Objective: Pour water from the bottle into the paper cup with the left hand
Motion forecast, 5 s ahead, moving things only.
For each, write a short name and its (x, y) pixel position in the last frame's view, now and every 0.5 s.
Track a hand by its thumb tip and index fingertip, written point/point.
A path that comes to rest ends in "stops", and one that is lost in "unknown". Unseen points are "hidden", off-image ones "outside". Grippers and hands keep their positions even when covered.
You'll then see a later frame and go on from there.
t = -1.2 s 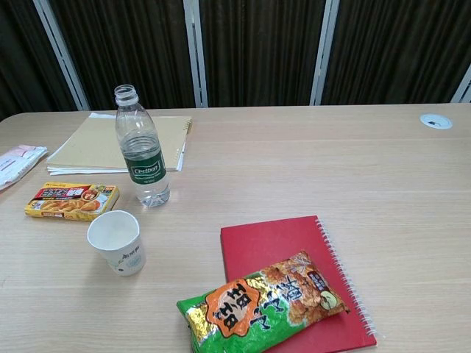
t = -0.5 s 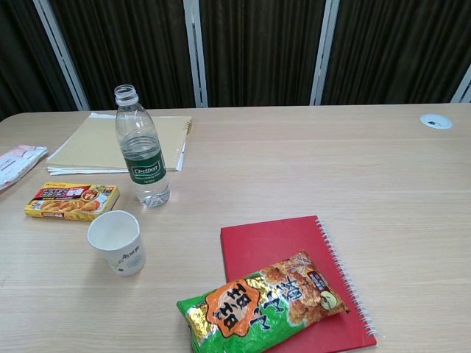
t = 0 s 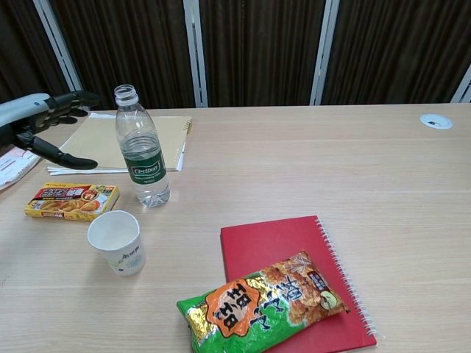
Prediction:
clear water bottle with green label: (142, 149) (142, 149) (145, 149) (152, 145) (134, 134) (74, 126) (34, 154) (47, 161) (63, 167) (65, 171) (63, 173)
left robot hand: (96, 164)/(99, 99) (141, 163)/(131, 109) (159, 169)/(159, 122) (175, 163)/(177, 136) (156, 150)/(159, 137) (94, 146)/(102, 132) (49, 179)/(63, 160) (57, 185)/(76, 151) (66, 189)/(92, 153) (63, 191)/(94, 156) (57, 193)/(93, 158)

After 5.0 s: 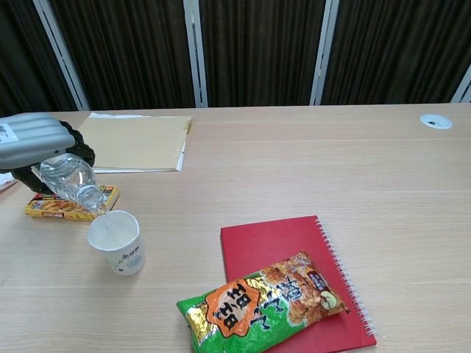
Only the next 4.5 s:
clear water bottle with green label: (63, 174) (61, 170) (63, 147) (110, 109) (163, 132) (181, 154) (183, 165) stops
left robot hand: (57, 193)/(93, 158) (56, 191)/(91, 156) (80, 174)/(93, 152) (133, 128)/(141, 116) (187, 147)/(189, 134) (206, 171)/(208, 154) (204, 184)/(204, 154) (161, 167)/(160, 118) (59, 143)/(69, 66) outside

